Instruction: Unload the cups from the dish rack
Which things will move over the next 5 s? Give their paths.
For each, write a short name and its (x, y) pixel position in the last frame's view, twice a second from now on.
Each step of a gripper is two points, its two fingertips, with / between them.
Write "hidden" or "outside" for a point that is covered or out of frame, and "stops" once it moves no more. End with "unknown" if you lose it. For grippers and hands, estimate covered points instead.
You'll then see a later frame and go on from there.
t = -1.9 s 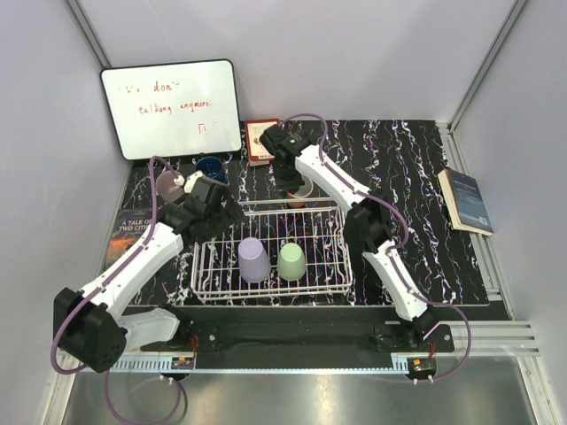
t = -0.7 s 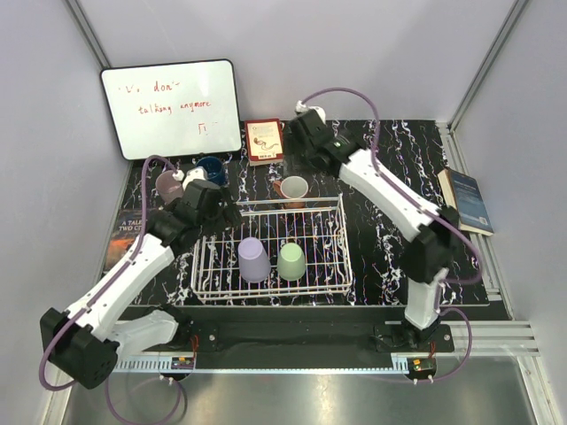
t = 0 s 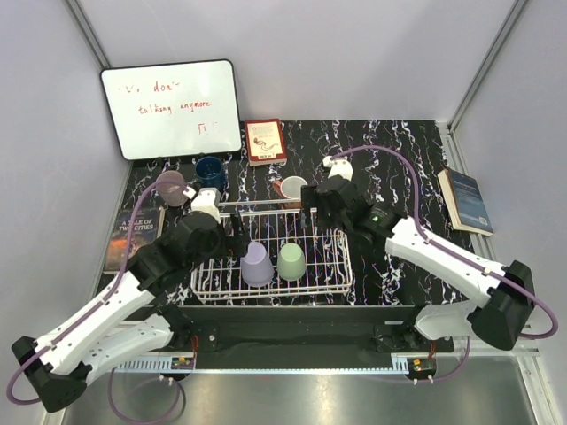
purple cup: (257, 264) (257, 264) (257, 264) (260, 264) (258, 248) (262, 211) (282, 186) (295, 191) (298, 193) (300, 182) (299, 188)
robot's left gripper: (217, 237)/(248, 237) (224, 227)/(257, 234) (237, 239)/(269, 248) (246, 253)/(271, 260) (240, 245)/(262, 251) (244, 200)/(264, 203) (263, 177)/(274, 177) (278, 183)/(283, 184) (281, 187)/(283, 187) (289, 174)/(291, 174) (284, 186)/(286, 183)
robot's right gripper: (302, 214)/(332, 211) (305, 217)/(336, 214) (310, 224)/(340, 221) (311, 227)/(341, 223) (313, 228)/(342, 225) (301, 224)/(326, 220) (306, 220)/(322, 210) (299, 217)/(316, 205) (294, 203)/(299, 200) (287, 203)/(291, 199) (288, 208)/(289, 206)

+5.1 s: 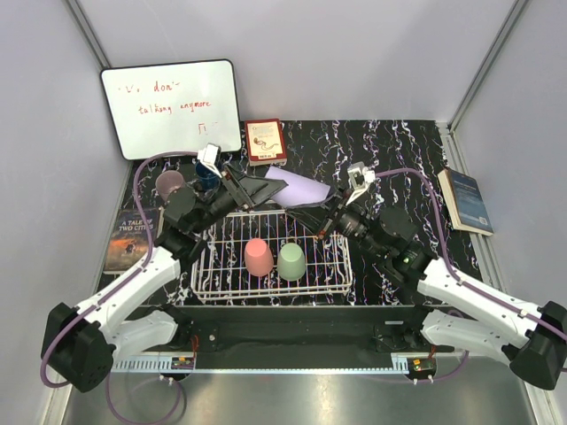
purple cup: (299, 189) (321, 196) (355, 156) (371, 160) (390, 180) (389, 184) (388, 184) (388, 184) hidden (388, 184) (388, 184)
robot's left gripper: (284, 186)/(286, 183) (263, 187)/(278, 182) (223, 197)/(245, 184) (220, 215)/(245, 202) (224, 222)/(250, 209) (227, 223)/(253, 211) (225, 222)/(252, 210) (224, 222)/(252, 214) (232, 236)/(264, 238) (237, 243)/(269, 247) (248, 245)/(263, 247)
robot's right gripper: (288, 208)/(289, 207) (313, 209)/(315, 208) (357, 139)/(360, 140) (359, 157)/(362, 158) (378, 177)/(380, 178) (376, 182)/(378, 183) (373, 181)/(384, 186) (355, 149)/(383, 162) (321, 195)/(349, 199) (314, 200)/(341, 202) (313, 202)/(340, 204)

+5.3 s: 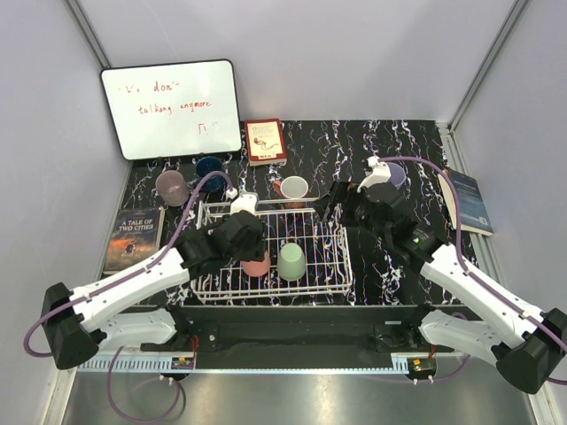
coral pink cup: (255, 257) (253, 214) (262, 199) (283, 200) (291, 200) (321, 191) (369, 167) (388, 161) (390, 170) (389, 177) (388, 181)
robot's left gripper: (245, 243)/(263, 246) (230, 202)/(248, 204) (242, 188)/(254, 187) (269, 190)/(273, 190) (275, 192)/(277, 192) (262, 189)/(277, 188) (217, 213)/(245, 201) (208, 222)/(237, 212) (212, 226)/(241, 216) (214, 228)/(244, 219) (224, 223)/(254, 218)
robot's right gripper: (314, 203)/(341, 205) (311, 208)/(332, 210) (300, 205)/(311, 201) (298, 208)/(308, 201) (284, 206)/(286, 205) (305, 203)/(306, 203) (357, 148)/(360, 149) (380, 159)/(382, 160) (377, 167)/(379, 168) (374, 168)/(385, 172) (357, 139)/(384, 149)

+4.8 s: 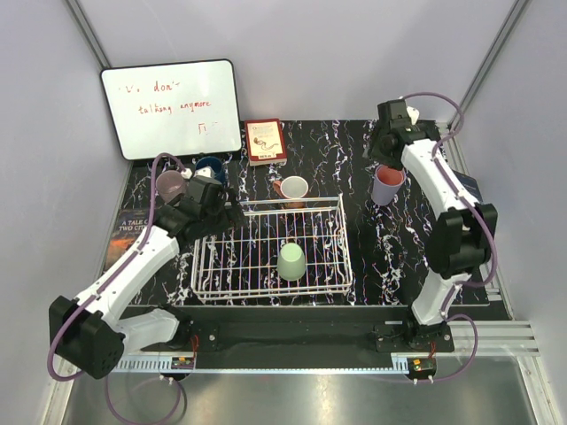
green cup: (291, 262) (291, 262) (291, 262) (291, 262) (291, 262) (283, 231) (263, 190) (275, 190) (281, 193) (283, 195) (311, 185)
robot's left gripper: (215, 228)/(244, 219) (248, 232)/(278, 237) (273, 241)/(303, 252) (277, 244)/(307, 256) (284, 249)/(304, 257) (266, 208)/(288, 215) (252, 185)/(262, 183) (269, 181)/(267, 180) (271, 183)/(269, 182) (280, 190)/(278, 189) (279, 193)/(280, 191)
robot's right gripper: (370, 158)/(389, 165) (331, 153)/(359, 159) (327, 180)/(354, 184) (326, 185)/(352, 189) (327, 188)/(353, 192) (330, 186)/(355, 191) (317, 193)/(336, 194) (303, 199)/(313, 197) (290, 206)/(298, 201) (271, 207)/(274, 205) (281, 208)/(282, 206)

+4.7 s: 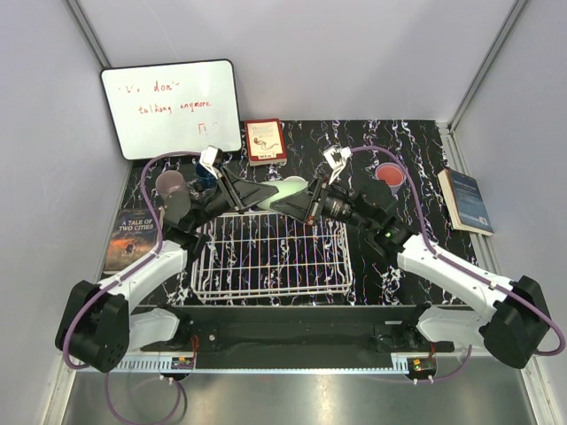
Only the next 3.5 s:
green cup: (283, 196) (334, 176) (384, 156) (390, 157) (391, 160) (392, 166) (388, 170) (385, 169)
robot's left gripper: (279, 191)/(277, 188) (263, 185)/(271, 180) (239, 208)/(257, 198) (235, 221)/(256, 211) (235, 224)/(256, 213) stops
robot's right gripper: (273, 205)/(274, 203) (301, 199)/(303, 198) (388, 154)/(392, 156) (378, 147)/(382, 149) (377, 158)/(381, 160) (384, 163)/(388, 165) (374, 163)/(386, 169) (363, 133)/(386, 145)

